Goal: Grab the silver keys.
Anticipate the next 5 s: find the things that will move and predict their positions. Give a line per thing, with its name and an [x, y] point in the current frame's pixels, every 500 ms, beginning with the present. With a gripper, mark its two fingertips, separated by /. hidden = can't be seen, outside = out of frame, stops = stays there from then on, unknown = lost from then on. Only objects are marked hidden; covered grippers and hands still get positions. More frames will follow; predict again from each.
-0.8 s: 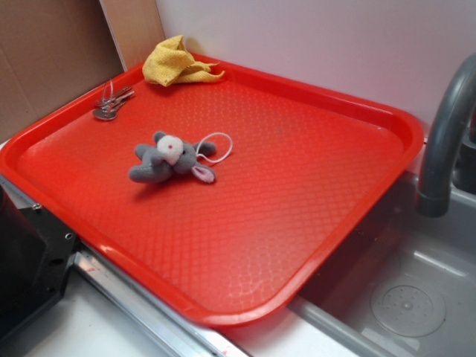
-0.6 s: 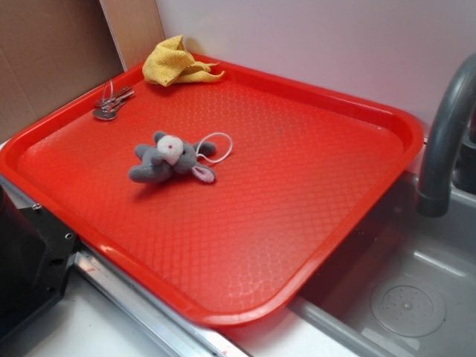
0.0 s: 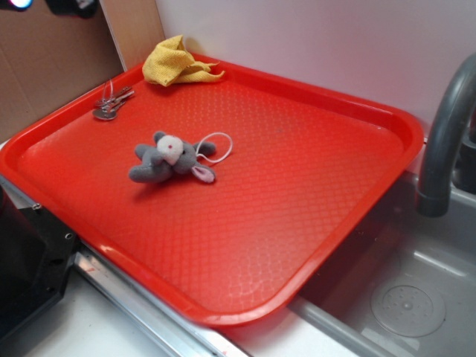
robot's right gripper: [29, 4]/[82, 8] [61, 39]/[112, 35] [62, 40]/[113, 35] [78, 72]/[128, 69] [98, 97]/[147, 94] [111, 100]/[160, 95] [103, 104]/[151, 100] [99, 103]/[145, 101] [102, 100]/[141, 98] [113, 100]/[132, 99] [104, 107]/[116, 107]

